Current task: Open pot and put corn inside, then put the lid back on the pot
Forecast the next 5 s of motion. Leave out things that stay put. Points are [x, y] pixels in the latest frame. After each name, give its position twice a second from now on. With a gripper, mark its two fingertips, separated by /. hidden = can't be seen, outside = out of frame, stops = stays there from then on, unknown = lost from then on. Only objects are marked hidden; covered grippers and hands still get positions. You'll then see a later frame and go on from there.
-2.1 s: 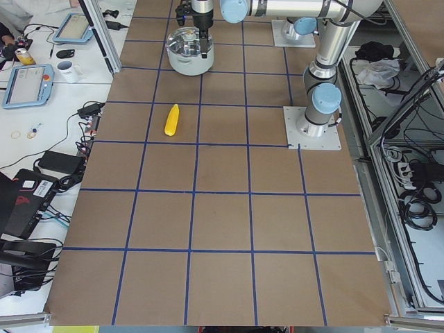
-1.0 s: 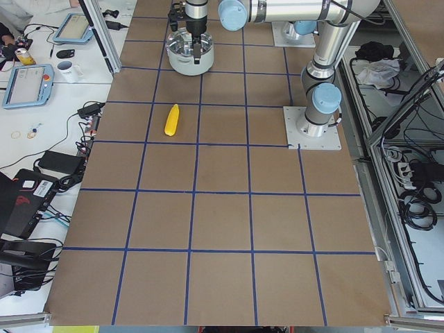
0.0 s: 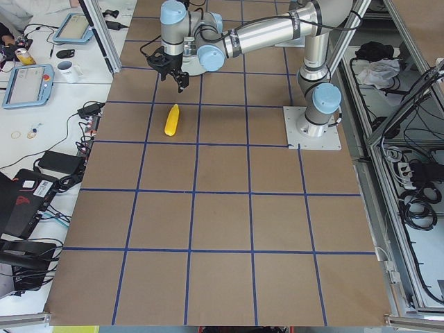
yellow corn cob: [172, 119] [172, 119] [172, 119] [172, 119] [172, 119] [172, 119] [172, 107] [174, 79] [178, 56] [185, 46] [189, 44]
glass pot lid: [189, 41] [189, 41] [189, 41] [190, 36] [193, 20] [195, 8] hidden hidden hidden hidden hidden
left gripper: [179, 31]/[181, 21] [181, 34]/[183, 24] [183, 37]/[186, 28] [186, 33]/[189, 25] [191, 17]/[192, 12] [195, 3]/[196, 0] outside outside outside outside outside
right gripper: [181, 92]/[173, 79] [179, 102]/[170, 93] [177, 112]/[166, 107] [176, 120]/[164, 117] [176, 120]/[166, 118] [176, 121]/[167, 119] [176, 108]/[167, 106] [179, 79]/[170, 78] [182, 56]/[173, 54] [190, 45]/[181, 43] [194, 41]/[183, 39]

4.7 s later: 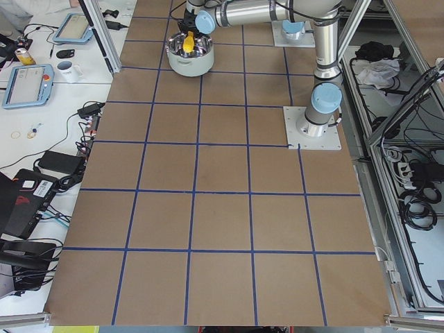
yellow corn cob: [189, 42] [189, 45] [189, 49] stops
right gripper: [194, 40]/[185, 39] [194, 42]/[183, 39] [194, 44]/[181, 39] [188, 49]/[179, 42] [177, 57]/[179, 48] [174, 62]/[181, 51] [181, 62]/[186, 50] [189, 62]/[191, 49] [193, 61]/[195, 48] [197, 60]/[197, 47] [200, 58]/[200, 46]

